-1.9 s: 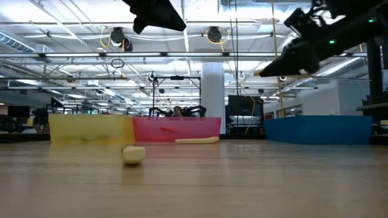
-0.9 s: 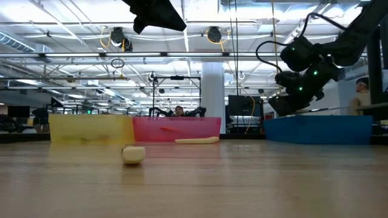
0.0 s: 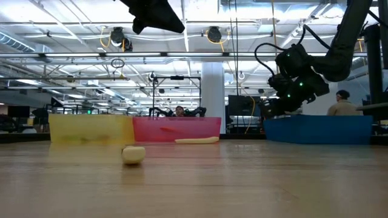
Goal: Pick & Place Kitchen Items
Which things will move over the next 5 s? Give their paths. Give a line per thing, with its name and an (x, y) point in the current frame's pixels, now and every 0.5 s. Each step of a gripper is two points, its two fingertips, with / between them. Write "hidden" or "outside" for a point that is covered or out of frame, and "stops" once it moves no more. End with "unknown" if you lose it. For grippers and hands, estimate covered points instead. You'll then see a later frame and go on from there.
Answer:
knife with cream handle: (178, 142) (178, 142) (178, 142) (178, 142) (178, 142) (178, 142) (178, 142) (178, 142) (178, 142) (184, 142) (198, 144)
robot's left gripper: (183, 31)/(183, 30) (181, 34)/(181, 33) (180, 35)/(181, 34) (162, 54)/(162, 53) (159, 56)/(159, 55) (161, 57)/(162, 56) (169, 63)/(170, 63) (181, 111)/(186, 113) (181, 142)/(185, 144) (185, 146)/(186, 146) (198, 145)/(199, 145)
robot's right gripper: (274, 107)/(278, 106) (276, 117)/(281, 114) (273, 114)/(278, 111) (259, 88)/(264, 87) (248, 72)/(248, 76) (264, 67)/(259, 75) (264, 75)/(260, 82) (264, 75)/(260, 82) (265, 76)/(260, 84) (265, 76)/(260, 83) (270, 97)/(265, 101)

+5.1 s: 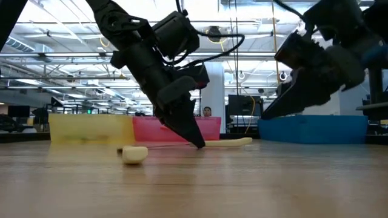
knife with cream handle: (201, 144) (204, 139) (206, 135) (207, 133) (207, 133) (207, 134) (215, 130) (252, 117) (288, 105) (310, 97) hidden
robot's left gripper: (201, 144)/(202, 144) (211, 137)/(212, 136) (212, 135)/(213, 135) (217, 131)/(218, 130) (217, 131)/(218, 130) (217, 129)/(220, 128) (224, 111)/(232, 108) (224, 66)/(232, 58) stops
robot's right gripper: (270, 109)/(265, 112) (255, 129)/(251, 130) (250, 129)/(247, 130) (250, 130)/(248, 131) (251, 129)/(249, 130) (252, 132)/(250, 133) (252, 128)/(250, 129) (265, 88)/(265, 89) (291, 69)/(294, 68) (330, 98)/(334, 97) (331, 112)/(336, 111)

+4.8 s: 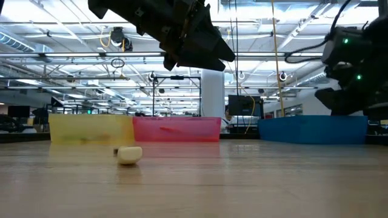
knife with cream handle: (129, 154) (129, 154) (129, 154) (129, 154) (129, 154) (129, 154) (126, 155) (141, 153) (171, 141) (200, 122) (214, 107)
robot's left gripper: (224, 67)/(232, 58) (224, 67)/(232, 58) (224, 67)/(232, 58) (176, 108)/(163, 108) (138, 105)/(111, 108) (137, 144)/(110, 151) (140, 151)/(116, 157) (136, 158)/(129, 159) (175, 143)/(171, 145) (203, 122)/(202, 124) (216, 109)/(215, 110)
robot's right gripper: (333, 105)/(338, 103) (319, 111)/(326, 110) (310, 107)/(318, 106) (281, 91)/(286, 93) (270, 58)/(271, 65) (281, 62)/(277, 71) (273, 70)/(271, 78) (276, 78)/(272, 87) (289, 81)/(282, 91) (286, 84)/(277, 91) (275, 78)/(269, 85)

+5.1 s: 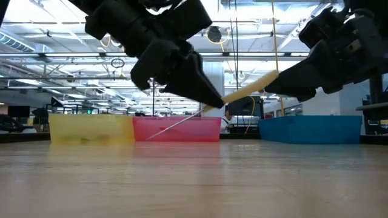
knife with cream handle: (216, 105) (227, 88) (239, 71) (239, 70) (239, 70) (239, 69) (247, 73) (255, 77) (273, 71) (289, 81) (294, 98)
robot's left gripper: (221, 103)/(221, 104) (235, 83)/(235, 84) (244, 68)/(245, 68) (245, 66)/(246, 66) (247, 60)/(248, 60) (246, 62)/(248, 61) (234, 82)/(239, 80) (223, 80)/(231, 80) (218, 85)/(227, 83) (217, 88)/(225, 86) (216, 90)/(224, 89)
robot's right gripper: (273, 81)/(268, 88) (273, 83)/(267, 90) (274, 65)/(265, 77) (255, 49)/(249, 58) (252, 53)/(250, 55) (253, 53)/(251, 55) (255, 53)/(254, 55) (258, 71)/(258, 72) (281, 61)/(285, 60) (285, 64)/(288, 62) (294, 82)/(298, 81)

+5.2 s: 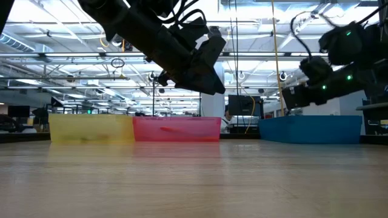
robot's left gripper: (215, 91)/(223, 90) (213, 92)/(222, 91) (213, 93)/(221, 92) (213, 93)/(221, 92) (213, 93)/(221, 92) (216, 93)/(220, 93) (217, 88)/(217, 88) (199, 33)/(199, 33) outside outside (116, 25)/(116, 25)
robot's right gripper: (291, 93)/(295, 92) (292, 106)/(296, 105) (285, 111)/(294, 110) (275, 94)/(284, 94) (270, 94)/(278, 94) (267, 92)/(270, 92) (265, 84)/(265, 84) (268, 65)/(268, 65) (269, 48)/(269, 48) (280, 10)/(280, 10) (293, 8)/(293, 8)

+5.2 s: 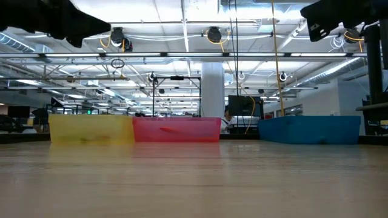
robot's left gripper: (111, 26)/(111, 26) (98, 28)/(98, 28) (97, 25)/(97, 25) (104, 34)/(104, 34) (109, 43)/(109, 43) (109, 47)/(109, 46) (109, 52)/(109, 52) (109, 54)/(108, 53) (104, 52)/(103, 52) (104, 57)/(103, 57) (104, 58)/(103, 57)
robot's right gripper: (300, 7)/(300, 7) (318, 8)/(318, 8) (327, 18)/(327, 18) (330, 28)/(330, 28) (333, 33)/(333, 33) (333, 33)/(333, 33) (332, 33)/(332, 33) (338, 33)/(338, 33) (364, 31)/(364, 31) (342, 44)/(342, 44) (342, 44)/(342, 44)

